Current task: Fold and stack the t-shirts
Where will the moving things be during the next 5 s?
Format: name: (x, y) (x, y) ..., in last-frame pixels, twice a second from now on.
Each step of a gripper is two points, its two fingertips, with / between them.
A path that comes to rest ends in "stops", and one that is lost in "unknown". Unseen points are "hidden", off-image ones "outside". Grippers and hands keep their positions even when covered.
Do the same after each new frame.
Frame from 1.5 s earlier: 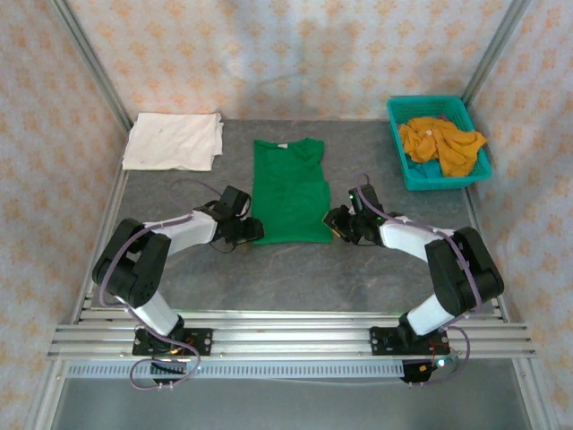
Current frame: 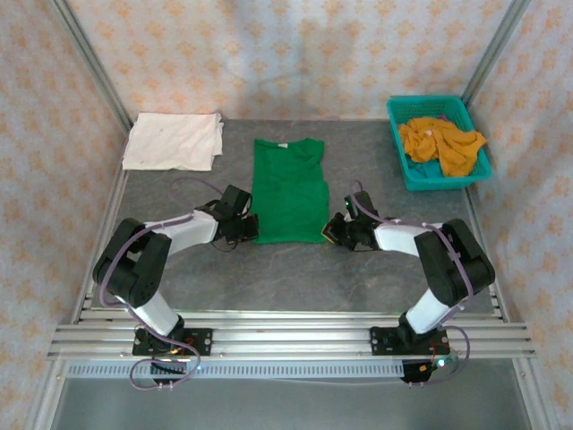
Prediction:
green t-shirt: (290, 191) (288, 201) (286, 211) (284, 207) (281, 203) (281, 199) (284, 198) (286, 197) (289, 198) (298, 197) (297, 192)
robot's left gripper: (255, 233)/(255, 233) (251, 257)/(251, 257) (248, 229)/(248, 229) (250, 205)/(250, 205) (244, 186)/(244, 186) (234, 163)/(247, 158) (249, 187)/(260, 185) (243, 199)/(257, 196) (247, 197)/(262, 194) (272, 194)/(278, 193) (276, 190)/(277, 190)
robot's right gripper: (325, 233)/(325, 233) (326, 259)/(326, 259) (335, 216)/(335, 216) (326, 193)/(326, 193) (321, 180)/(321, 180) (318, 153)/(326, 160) (309, 186)/(310, 187) (312, 194)/(318, 197) (319, 192)/(330, 197) (318, 193)/(328, 199) (322, 189)/(332, 195)

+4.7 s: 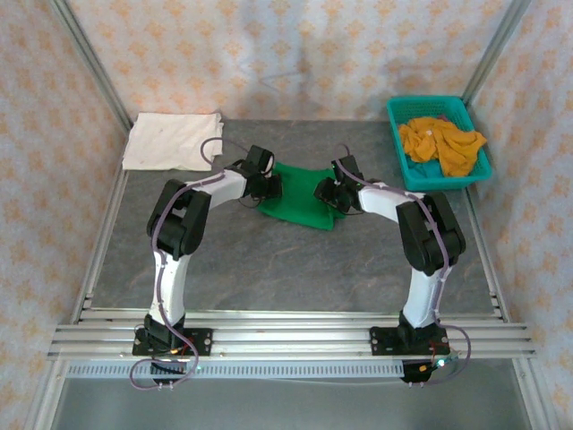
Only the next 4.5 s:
green t-shirt: (302, 196) (295, 190) (278, 169) (248, 140) (217, 130) (190, 135) (184, 136) stops
robot's left gripper: (278, 191)/(279, 191) (269, 180)/(269, 180) (257, 147)/(258, 147) (233, 129)/(234, 129) (197, 92)/(198, 92) (154, 121)/(158, 121) (108, 123)/(136, 113) (156, 206)/(188, 196) (164, 203)/(195, 197) (173, 199)/(204, 197)
robot's right gripper: (319, 193)/(329, 199) (322, 179)/(332, 185) (318, 180)/(329, 185) (301, 180)/(314, 185) (294, 181)/(307, 186) (295, 184)/(308, 189) (307, 170)/(328, 175) (371, 189)/(403, 197) (394, 189)/(425, 200) (398, 200)/(427, 210)

